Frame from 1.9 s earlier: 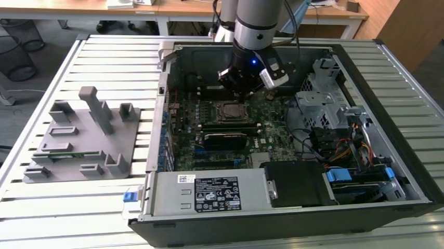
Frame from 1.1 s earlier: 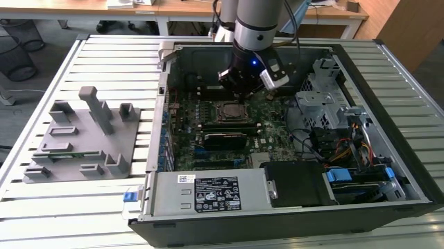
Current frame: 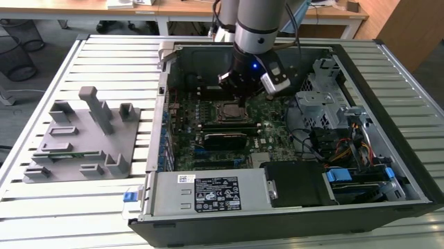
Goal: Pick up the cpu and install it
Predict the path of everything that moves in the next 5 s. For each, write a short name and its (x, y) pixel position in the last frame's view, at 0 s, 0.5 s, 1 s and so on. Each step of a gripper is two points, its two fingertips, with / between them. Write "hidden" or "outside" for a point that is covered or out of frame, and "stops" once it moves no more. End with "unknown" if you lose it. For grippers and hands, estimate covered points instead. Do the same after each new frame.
gripper: (240, 109)/(239, 109) (240, 110)/(240, 110) (240, 112)/(240, 112) (239, 113)/(239, 113) (238, 113)/(237, 113) (237, 114)/(237, 114) (237, 115)/(237, 115) stops

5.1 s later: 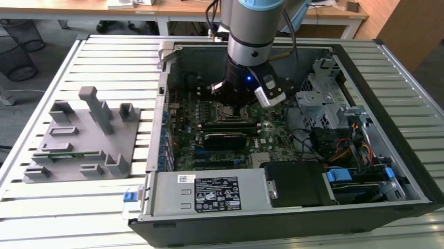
gripper: (235, 117)/(234, 117) (234, 118)/(233, 118) (230, 119)/(230, 119) (227, 119)/(227, 119) (227, 121)/(226, 121) (226, 122)/(226, 122) (225, 123)/(224, 123) (224, 123)/(224, 123) (224, 124)/(224, 124) (222, 125)/(222, 125) (220, 126)/(220, 126)

